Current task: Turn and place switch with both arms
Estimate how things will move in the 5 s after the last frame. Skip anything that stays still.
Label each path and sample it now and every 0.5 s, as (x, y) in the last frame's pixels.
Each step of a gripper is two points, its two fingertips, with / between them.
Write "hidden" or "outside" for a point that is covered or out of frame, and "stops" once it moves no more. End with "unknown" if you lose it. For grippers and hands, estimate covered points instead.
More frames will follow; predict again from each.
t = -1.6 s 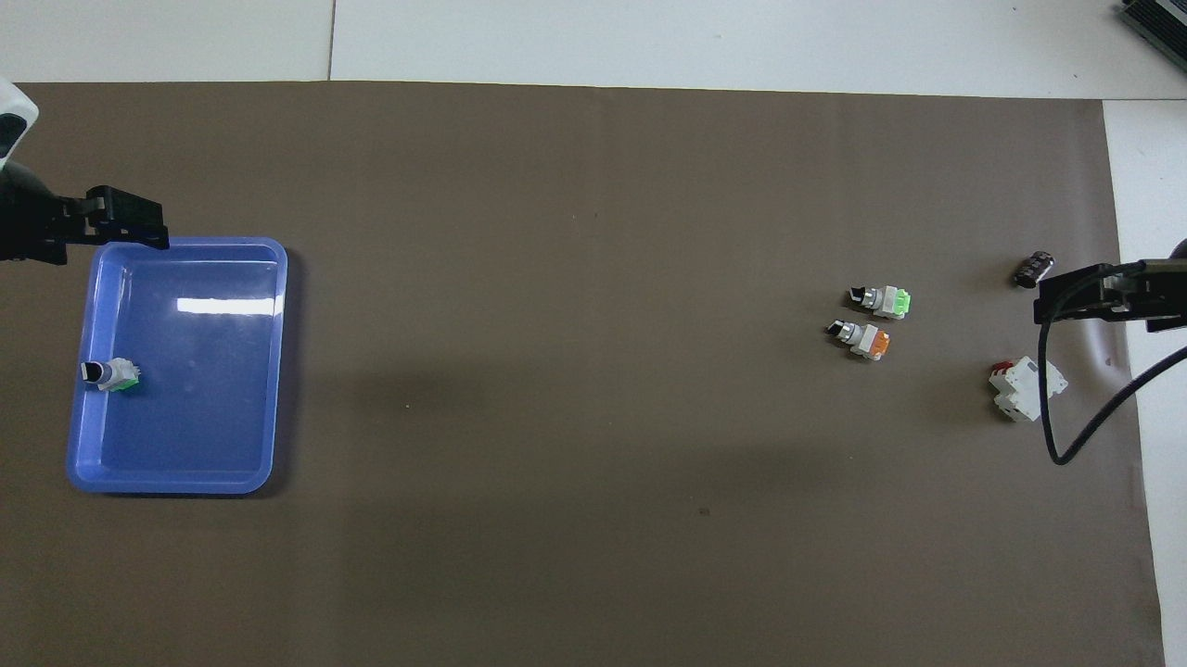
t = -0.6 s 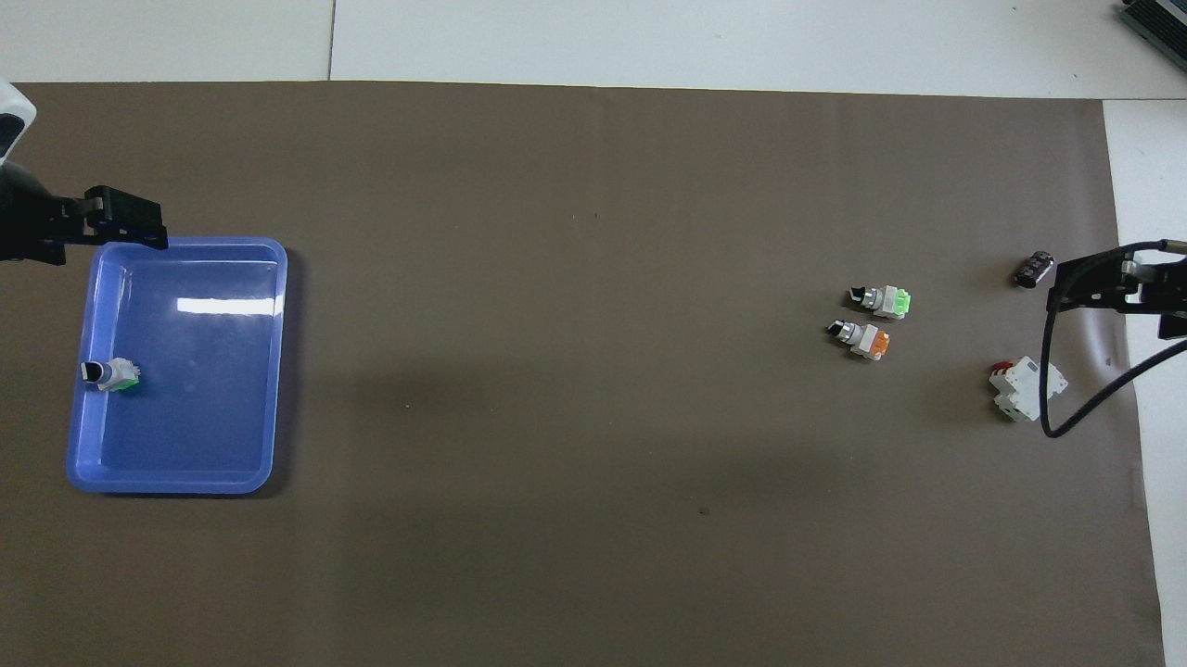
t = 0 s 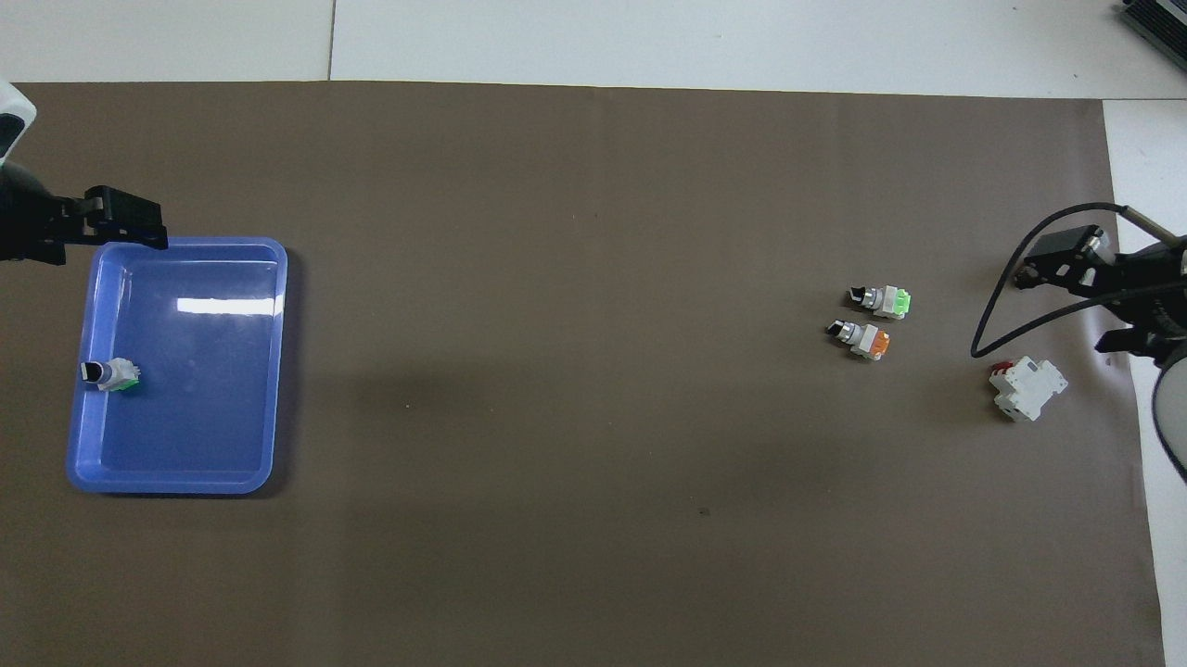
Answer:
robot's right gripper: (1050, 348)/(991, 285) (961, 317)/(933, 255) (899, 309)/(891, 250) (888, 314)/(888, 254) (879, 319)/(879, 259) (877, 323)/(874, 265) stops

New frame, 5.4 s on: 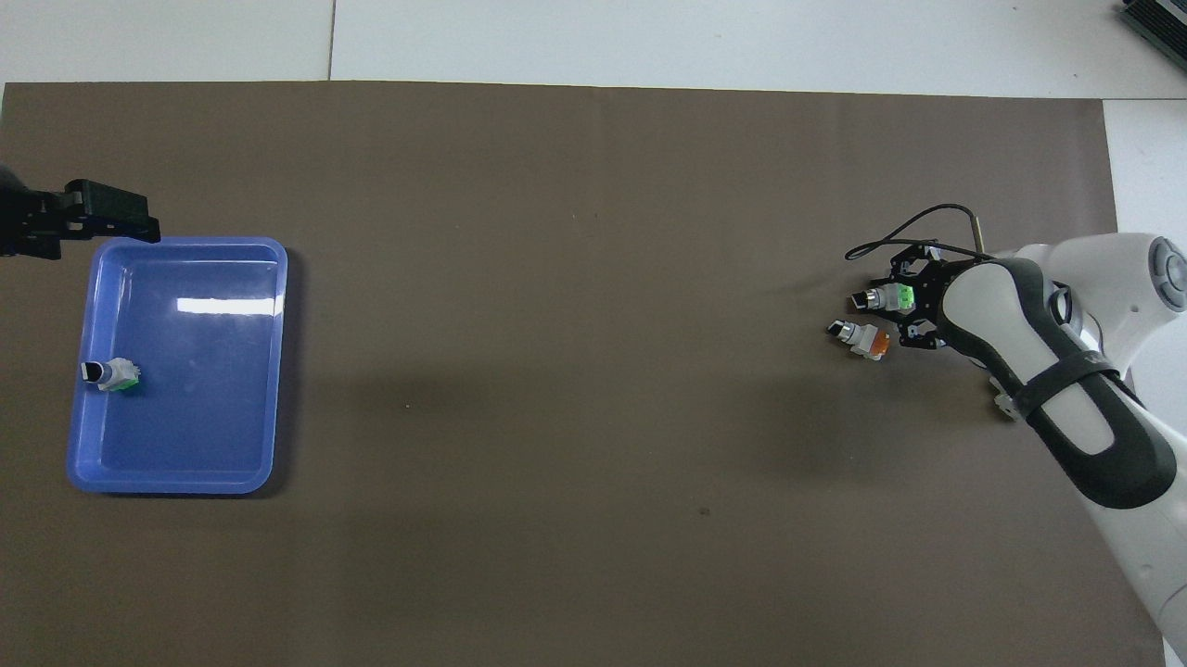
grey and green rotary switch: (887, 298) (805, 274) (626, 260) (459, 290) (436, 271) (410, 285) stops
robot's left gripper: (142, 232)/(49, 249) (143, 232)/(49, 248) (151, 234)/(57, 249) (232, 227)/(164, 256) (310, 245)/(273, 271) (368, 266)/(335, 288) (373, 269)/(348, 288) (375, 262)/(358, 279) (370, 265)/(360, 275) stops
robot's right gripper: (875, 312)/(872, 284) (817, 287)/(805, 258) (622, 276)/(618, 238) (448, 308)/(448, 265) (420, 289)/(425, 246) (391, 303)/(395, 261) stops

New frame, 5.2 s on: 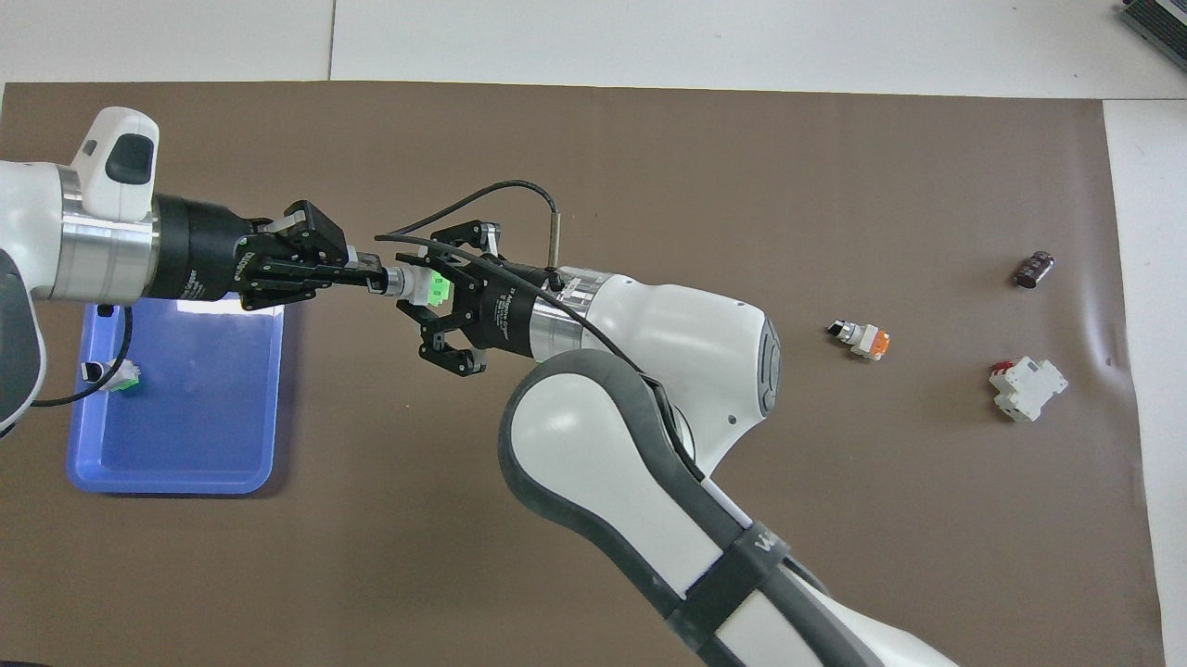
grey and green rotary switch: (412, 283) (413, 283) (417, 282) (419, 282) (419, 280) (419, 275) (417, 271) (411, 263) (391, 253) (350, 253) (248, 283)
robot's left gripper: (370, 266)/(365, 272) (370, 267)/(366, 275) (370, 266)/(368, 276) (371, 272)/(371, 283) (370, 273)/(372, 283) (369, 274)/(373, 282) (369, 271)/(374, 278) (368, 270)/(373, 277) (352, 253)/(357, 260) (293, 253)/(298, 261) (170, 289)/(173, 298)
robot's right gripper: (394, 302)/(398, 260) (396, 301)/(399, 259) (398, 298)/(401, 256) (400, 299)/(403, 257) (401, 296)/(404, 254) (400, 293)/(404, 251) (400, 289)/(403, 247) (399, 288)/(403, 246) (403, 319)/(405, 232) (523, 273)/(498, 197) (726, 224)/(663, 186)

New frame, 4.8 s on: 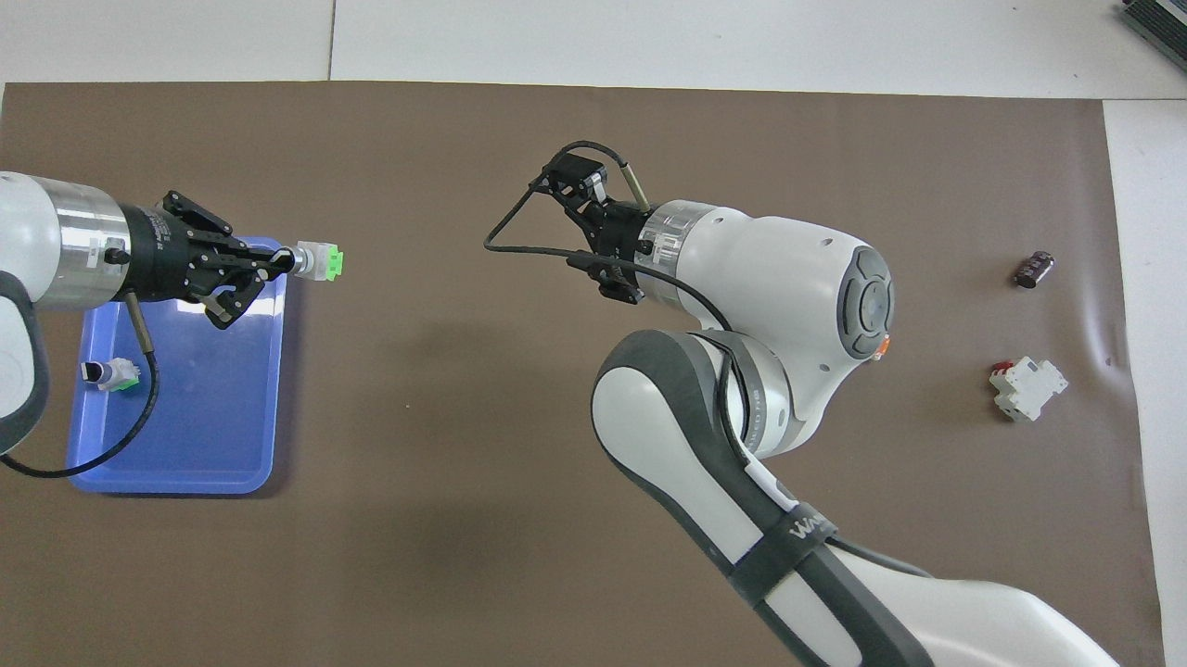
grey and green rotary switch: (312, 261) (167, 310) (159, 325) (173, 341) (176, 346) (170, 356) (167, 356) stops
robot's left gripper: (230, 275)/(234, 284) (116, 304)/(117, 313) (119, 315)/(116, 323) (134, 332)/(130, 339) (142, 340)/(137, 347) (137, 347)/(131, 353) (138, 346)/(132, 352) (133, 338)/(126, 346) (132, 314)/(110, 333) (172, 253)/(145, 269) (145, 251)/(110, 261)
robot's right gripper: (633, 240)/(585, 183) (841, 223)/(766, 200) (1085, 254)/(984, 235) (1167, 278)/(1060, 259) (1158, 300)/(1055, 284) (1150, 333)/(1048, 318) (1165, 322)/(1061, 306) stops

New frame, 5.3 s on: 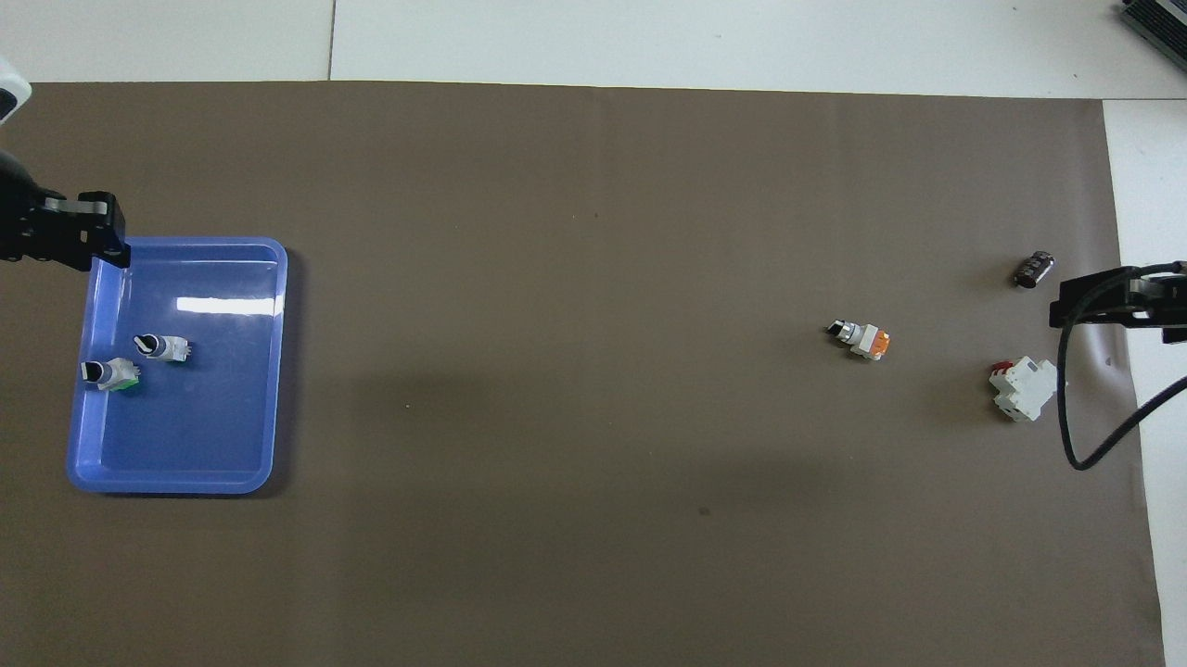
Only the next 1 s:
robot's left gripper: (113, 258)/(76, 261) (91, 253)/outside (102, 242)/outside

